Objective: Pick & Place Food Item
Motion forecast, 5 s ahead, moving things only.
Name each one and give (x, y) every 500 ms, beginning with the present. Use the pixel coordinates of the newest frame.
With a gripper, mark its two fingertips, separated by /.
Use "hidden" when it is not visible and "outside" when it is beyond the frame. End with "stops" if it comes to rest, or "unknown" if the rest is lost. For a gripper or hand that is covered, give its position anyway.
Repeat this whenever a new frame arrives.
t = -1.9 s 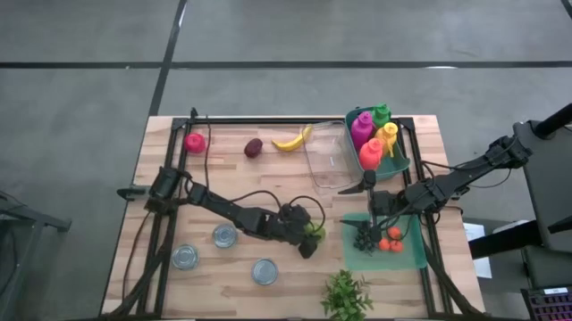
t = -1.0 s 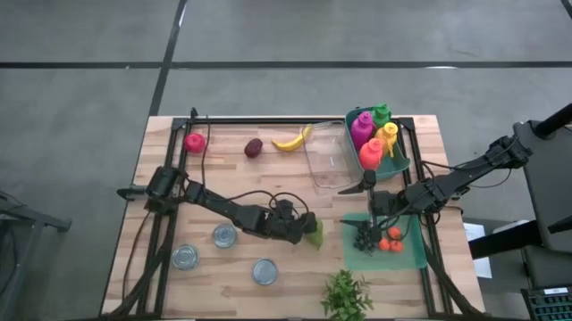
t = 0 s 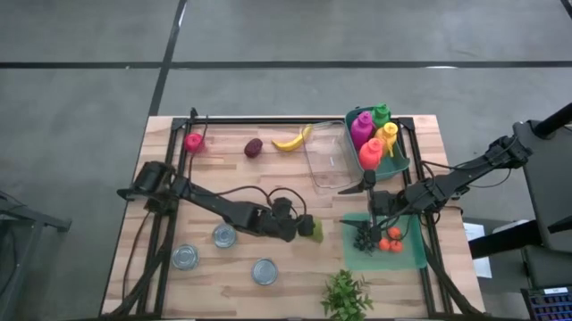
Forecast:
green pear: (311, 230) (324, 217) (327, 215) (324, 227) stops
robot's left gripper: (298, 225)/(314, 225) (294, 222)/(310, 224) (266, 183)/(282, 195) (242, 175)/(253, 191) (233, 177)/(238, 196) (232, 184)/(234, 206) (230, 184)/(232, 206) (228, 183)/(230, 204) (229, 185)/(232, 207) stops

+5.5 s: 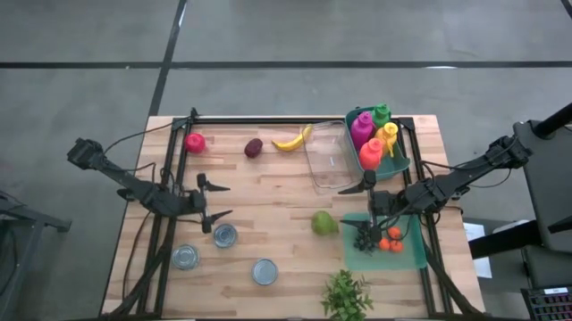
robot's right gripper: (340, 220)/(338, 194) (340, 219)/(338, 195) (335, 220)/(337, 199) (331, 225)/(335, 203) (327, 234)/(333, 213) (329, 241)/(334, 220) (331, 238)/(334, 217) (328, 236)/(330, 216) (328, 237)/(331, 217) (328, 236)/(331, 217) (327, 232)/(330, 218)

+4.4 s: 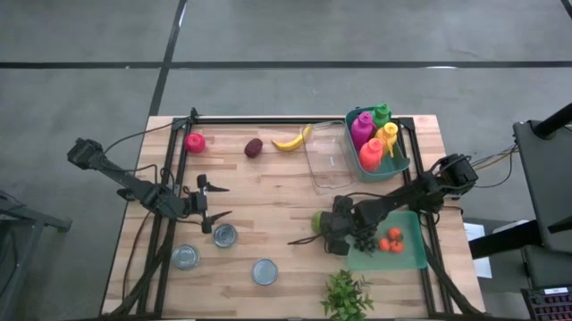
green pear: (324, 224) (324, 224) (322, 221) (321, 221) (321, 221) (320, 221) (326, 221) (336, 222) (349, 224) (369, 233) (378, 239)
robot's right gripper: (328, 236)/(331, 217) (327, 233)/(330, 218) (327, 229)/(329, 218) (326, 230)/(328, 219) (326, 230)/(328, 219) (324, 230)/(327, 219) (322, 230)/(324, 219) (328, 229)/(331, 217) (358, 240)/(364, 229) (378, 251)/(387, 241) (381, 254)/(390, 246)

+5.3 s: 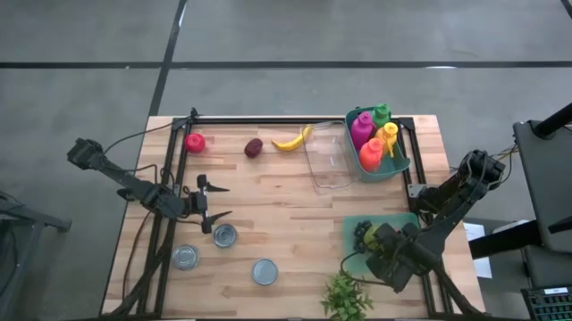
green pear: (376, 240) (378, 244) (381, 251) (381, 252) stops
robot's right gripper: (379, 254)/(388, 245) (374, 258)/(389, 243) (374, 251)/(390, 236) (351, 237)/(366, 219) (338, 230)/(348, 209) (324, 220)/(330, 198) (311, 199)/(312, 176) (291, 188)/(295, 167) (287, 179)/(292, 158) (288, 171)/(291, 149) (283, 154)/(286, 134)

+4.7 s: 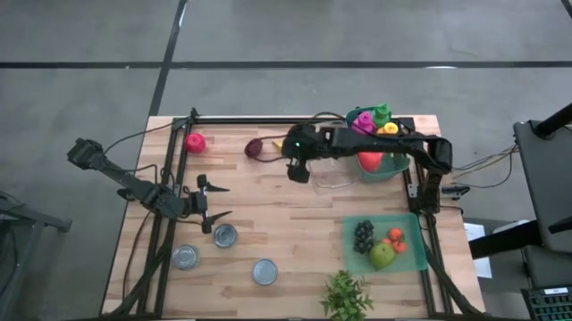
robot's right gripper: (286, 165)/(290, 145) (281, 150)/(284, 132) (280, 155)/(282, 137) (282, 155)/(284, 137) (287, 157)/(289, 140) (286, 157)/(288, 141) (286, 155)/(287, 145) (285, 153)/(286, 146) (281, 150)/(282, 143) stops

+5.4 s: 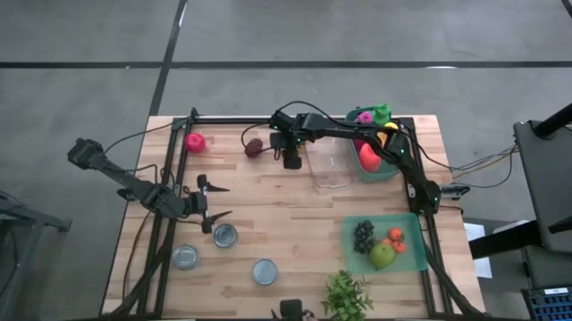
yellow banana: (290, 142) (290, 142) (290, 142) (289, 142) (281, 142) (282, 157) (299, 179) (325, 199) (346, 217) (360, 230) (370, 239)
robot's right gripper: (283, 153)/(283, 146) (285, 152)/(285, 145) (286, 151)/(286, 145) (286, 148)/(286, 144) (277, 145)/(277, 140) (278, 162)/(278, 157) (297, 183)/(298, 178) (322, 205)/(324, 200) (343, 220)/(345, 216) (362, 242)/(365, 238) (373, 239)/(376, 235)

